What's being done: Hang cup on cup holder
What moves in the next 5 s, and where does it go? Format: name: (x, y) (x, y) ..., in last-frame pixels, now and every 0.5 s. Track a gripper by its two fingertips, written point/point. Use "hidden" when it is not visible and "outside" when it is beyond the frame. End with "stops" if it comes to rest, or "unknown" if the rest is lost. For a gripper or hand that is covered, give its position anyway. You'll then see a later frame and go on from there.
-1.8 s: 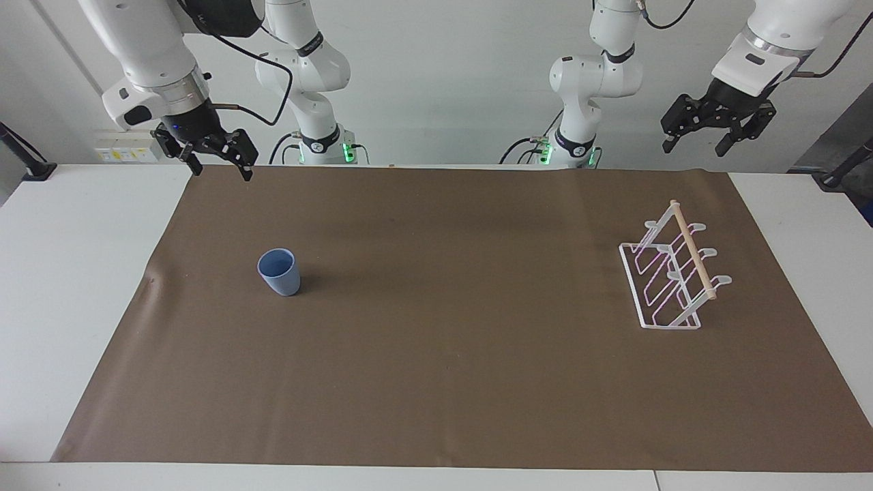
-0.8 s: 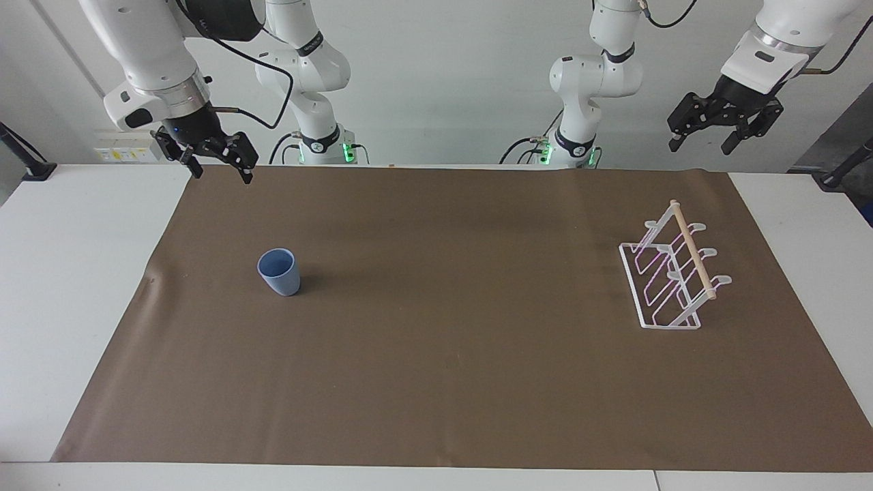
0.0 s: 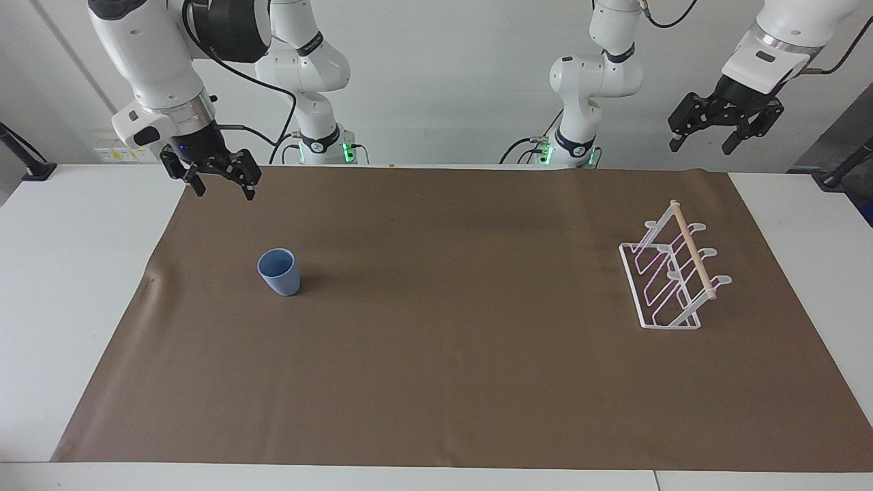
blue plastic cup: (280, 271) (280, 271) (280, 271) (280, 271) (280, 271) (280, 273) (290, 269) (322, 249) (378, 213) (421, 185) (455, 174)
robot's left gripper: (677, 147)/(726, 149) (677, 147)/(726, 149) (677, 147)/(726, 149) (677, 147)/(726, 149) (677, 147)/(726, 149) (677, 147)/(726, 149) (677, 147)/(726, 149) (677, 147)/(726, 149) (648, 149)/(692, 146) (583, 156)/(605, 144) (533, 155)/(529, 130)
robot's right gripper: (203, 193)/(249, 196) (215, 236)/(258, 237) (227, 259)/(267, 256) (235, 268)/(274, 265) (244, 273)/(275, 270) (257, 273)/(264, 273) (260, 270)/(261, 270) (294, 253)/(296, 252) (360, 216)/(361, 215) (400, 195)/(400, 194) (434, 185)/(434, 184)

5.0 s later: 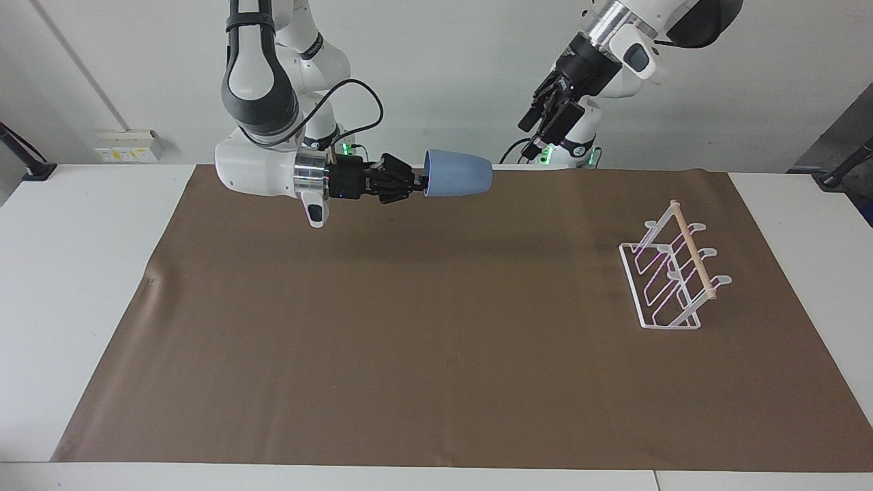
blue plastic cup: (457, 173) (469, 172) (467, 175) (467, 174) (467, 173) (469, 175) (486, 188) (537, 216) (598, 239) (652, 247) (691, 256)
robot's left gripper: (530, 154)/(526, 129) (494, 169)/(486, 137) (488, 192)/(475, 157) (473, 196)/(463, 160) (471, 195)/(464, 167) (471, 196)/(464, 167) (490, 209)/(482, 183) (548, 235)/(542, 211) (610, 258)/(607, 234) (671, 267)/(668, 241) (713, 270)/(706, 244)
robot's right gripper: (435, 185)/(435, 184) (447, 183)/(447, 182) (444, 186)/(445, 185) (445, 185)/(445, 184) (445, 185)/(445, 183) (441, 191)/(443, 174) (394, 212)/(408, 188) (322, 230)/(357, 216) (271, 237)/(313, 233) (252, 197)/(298, 198) (210, 152)/(258, 156)

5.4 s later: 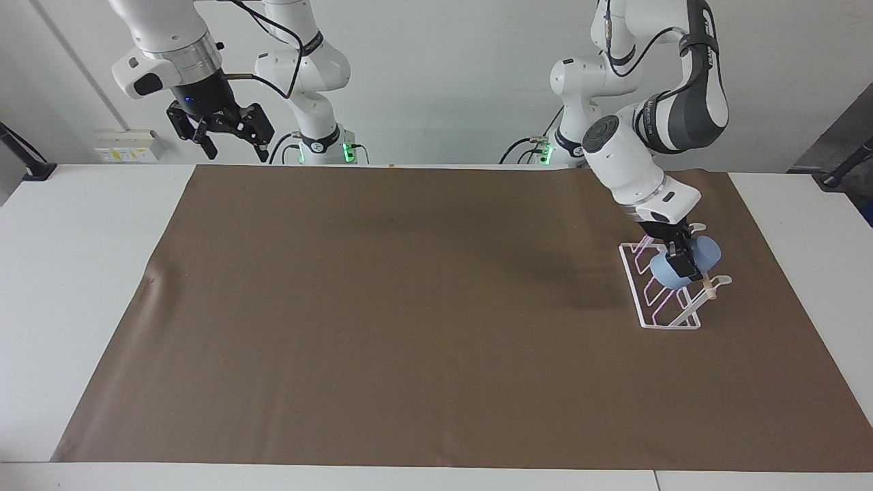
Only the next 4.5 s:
blue plastic cup: (685, 262) (686, 276) (668, 286) stops
robot's left gripper: (700, 278)/(696, 253) (700, 292)/(697, 266) (697, 295)/(693, 264) (677, 292)/(680, 261) (641, 263)/(664, 234) (659, 227)/(704, 214) (655, 202)/(706, 199) (654, 191)/(705, 191) (675, 168)/(727, 169) (676, 161)/(727, 163)

